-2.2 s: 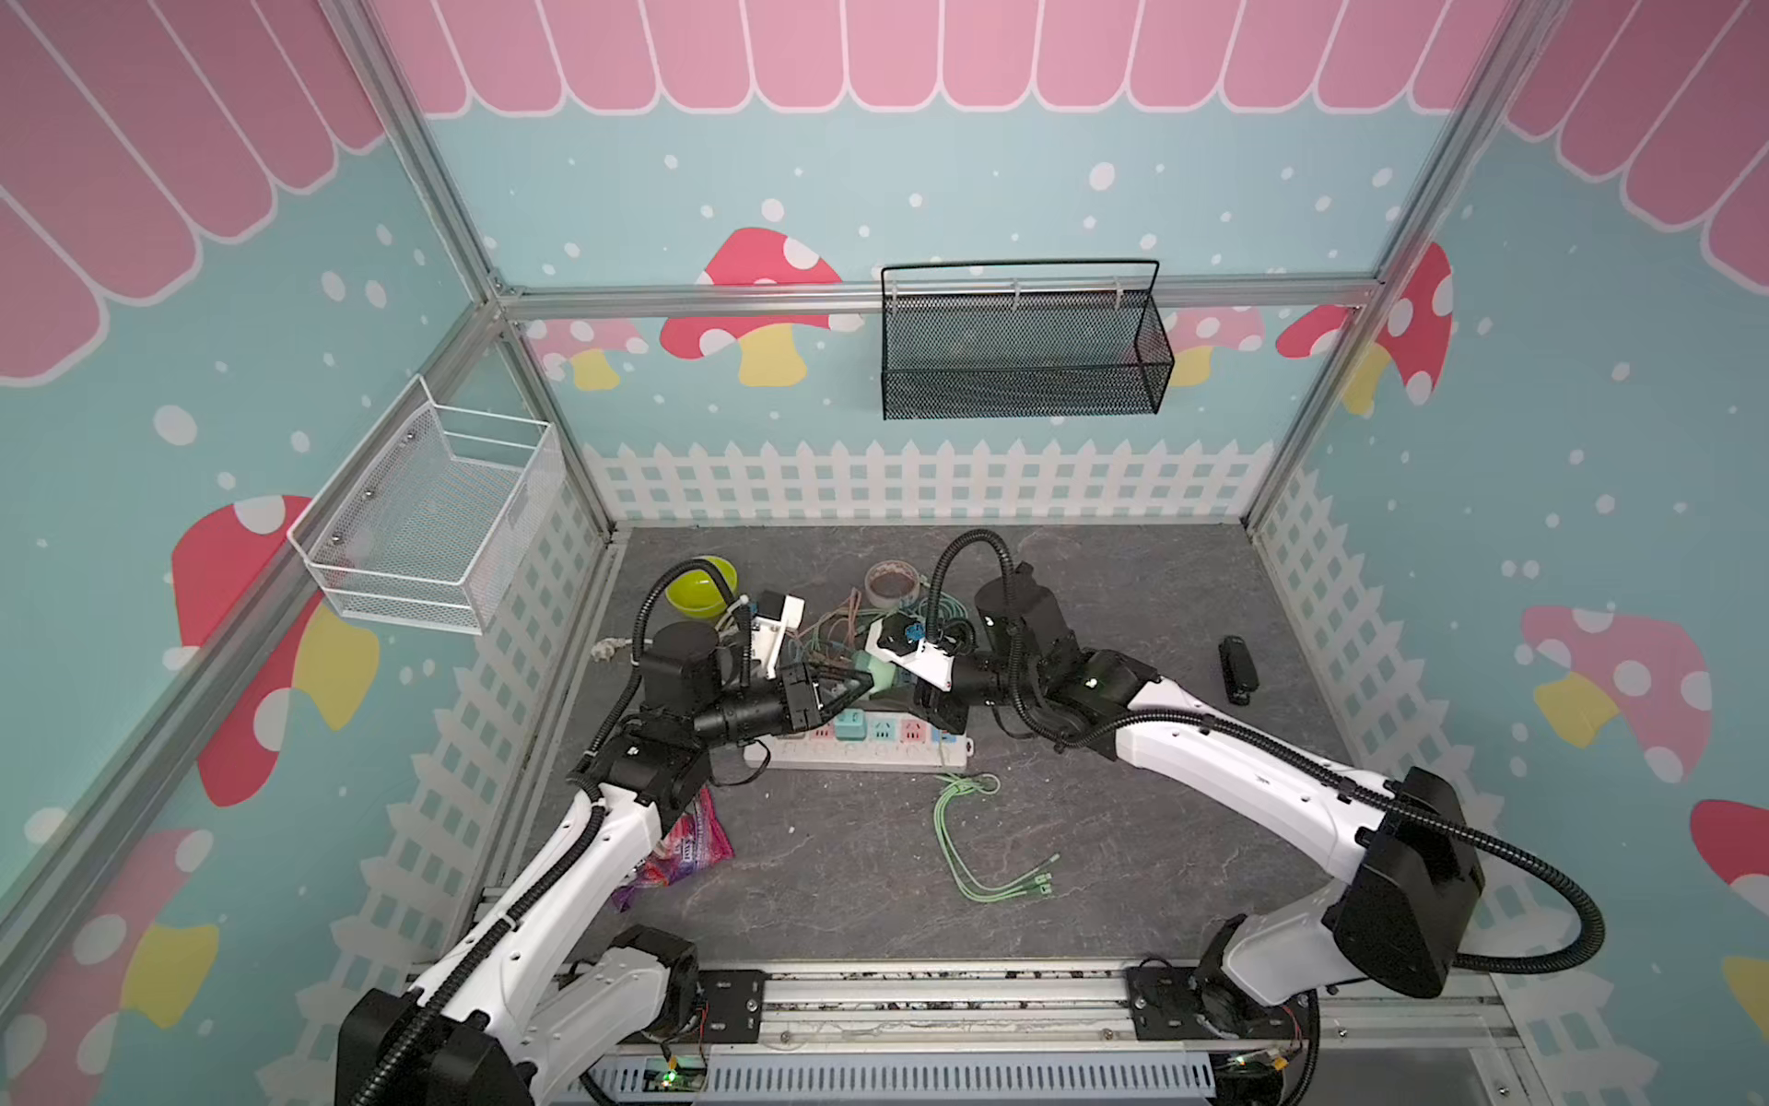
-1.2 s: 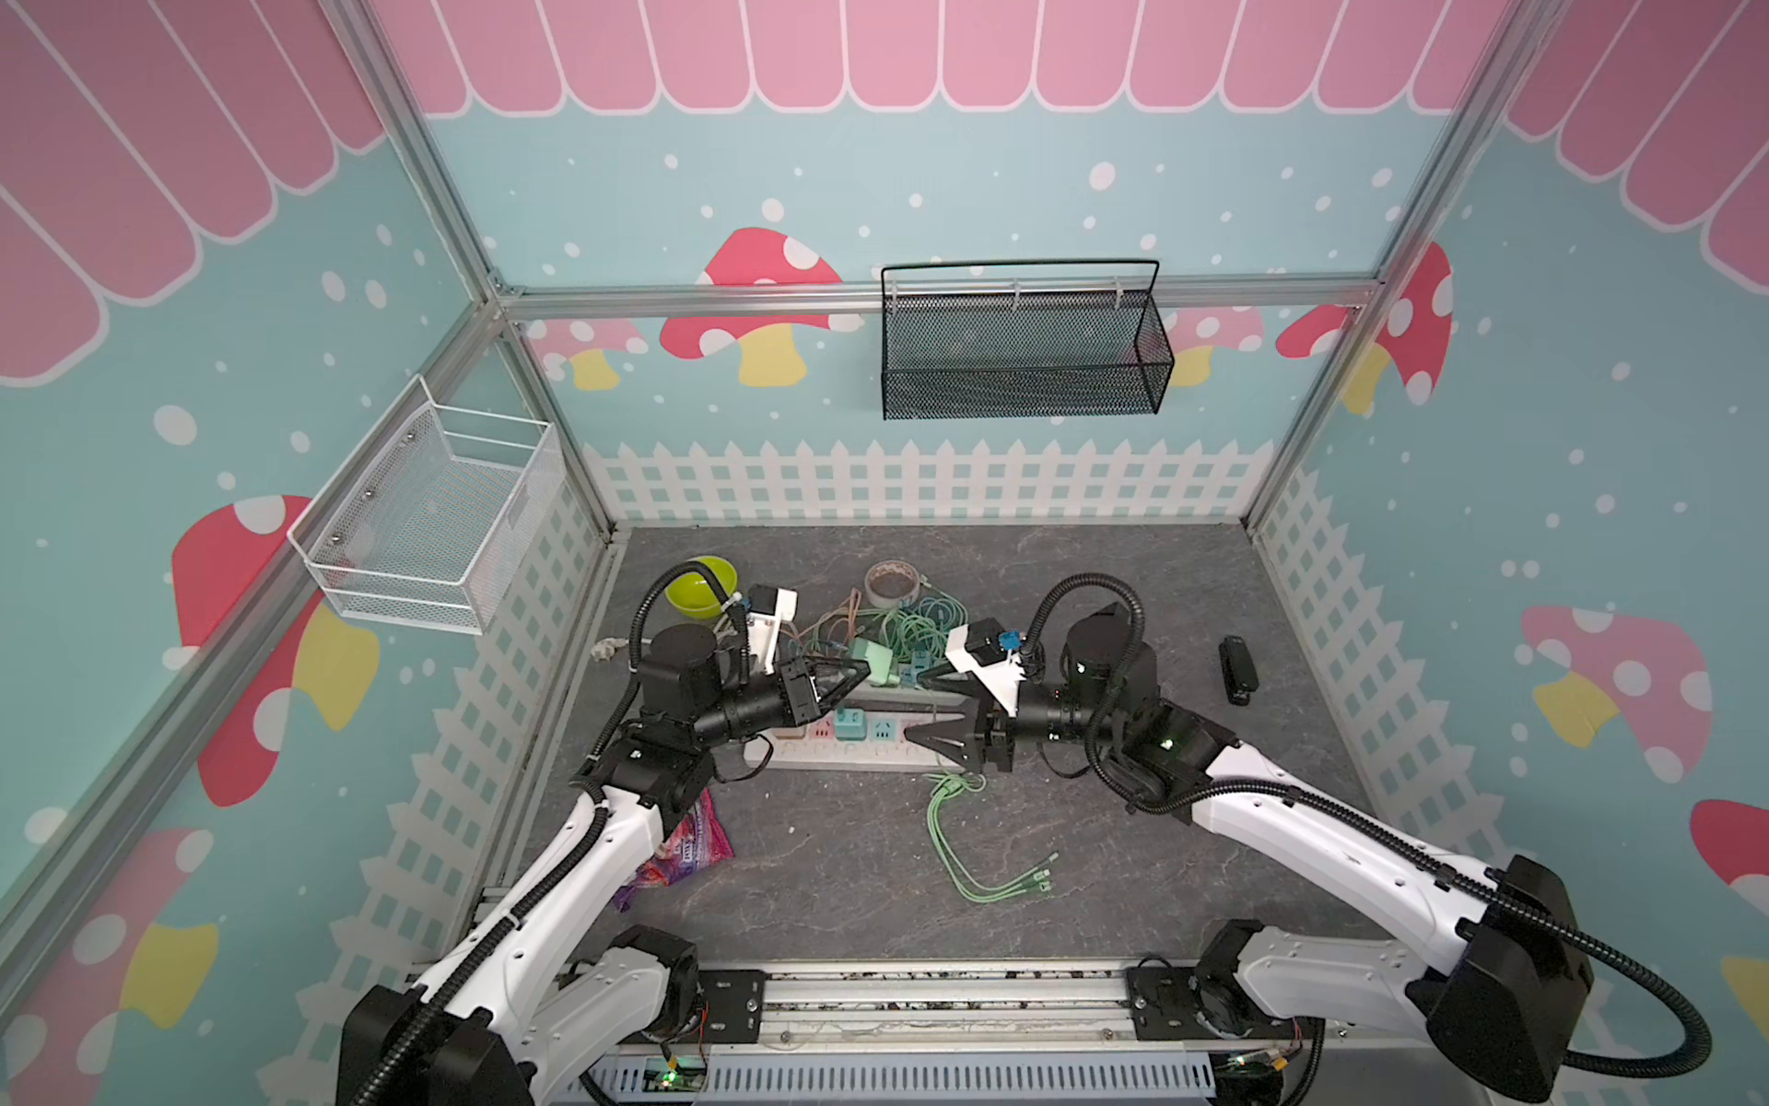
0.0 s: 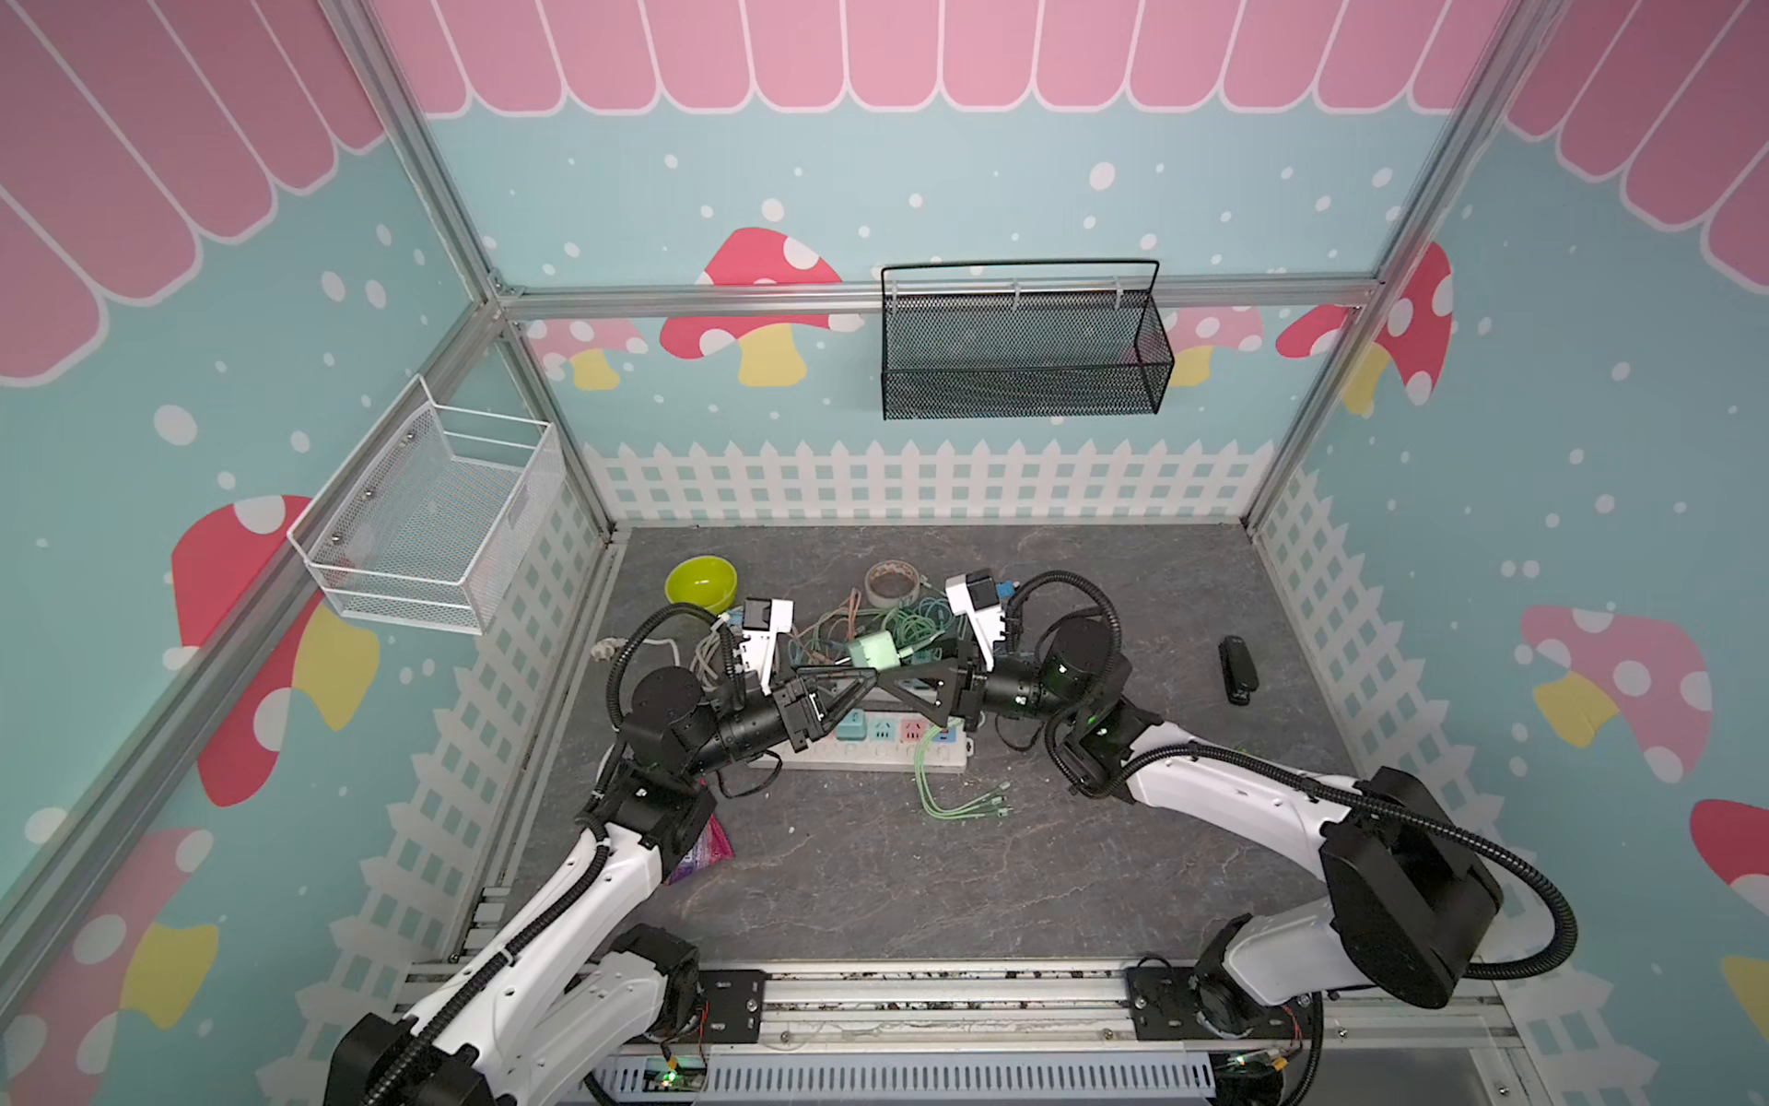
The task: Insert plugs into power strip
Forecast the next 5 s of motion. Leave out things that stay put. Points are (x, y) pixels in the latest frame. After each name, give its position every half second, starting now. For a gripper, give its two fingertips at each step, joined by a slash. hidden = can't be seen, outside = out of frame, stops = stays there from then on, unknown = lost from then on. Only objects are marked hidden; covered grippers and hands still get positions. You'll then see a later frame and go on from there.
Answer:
light green plug with cable: (874, 653) (874, 656) (874, 660) (874, 664) (918, 608) (962, 553) (945, 619) (930, 679) (915, 708) stops
robot's left gripper: (872, 675)/(875, 677) (875, 678)/(879, 681) (878, 682)/(881, 686) (877, 690)/(884, 697) (852, 707)/(869, 714) (811, 717)/(838, 714) (767, 730)/(798, 719) (749, 746)/(776, 733) (746, 749)/(770, 736) stops
robot's right gripper: (879, 676)/(884, 657) (879, 669)/(883, 654) (882, 667)/(884, 655) (885, 668)/(887, 657) (935, 636)/(942, 624) (965, 560)/(977, 548) (949, 635)/(957, 623) (926, 692)/(931, 678) (918, 720)/(923, 706) stops

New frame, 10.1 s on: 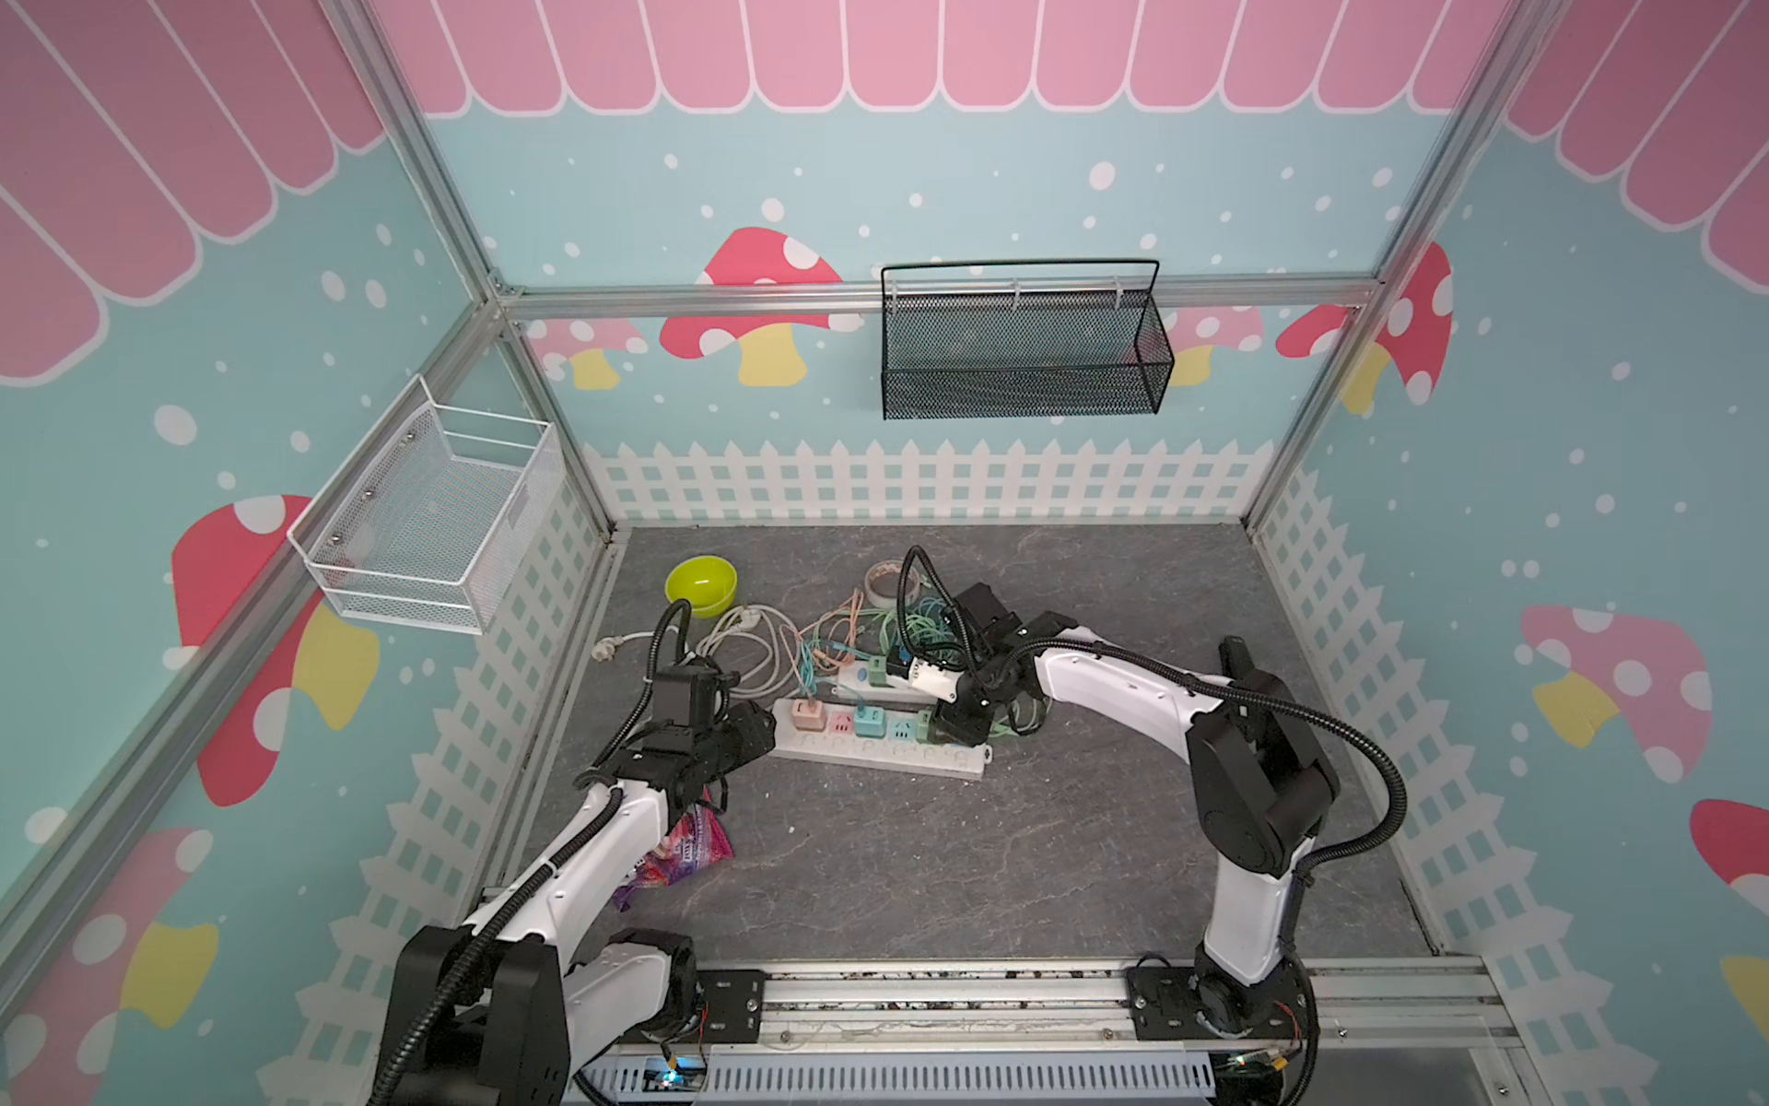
robot's left gripper: (743, 735)/(772, 720) (733, 734)/(770, 715) (714, 718)/(758, 698) (698, 701)/(747, 683) (689, 684)/(741, 669) (681, 686)/(735, 677) (675, 663)/(728, 653) (681, 650)/(733, 642) stops
robot's right gripper: (932, 739)/(941, 711) (929, 739)/(946, 696) (942, 773)/(960, 727) (937, 793)/(951, 745) (937, 734)/(957, 676) (1052, 638)/(1108, 611) (1123, 653)/(1186, 647) (1141, 637)/(1205, 634) (1140, 633)/(1202, 628) (1145, 651)/(1209, 645) (1139, 667)/(1205, 662)

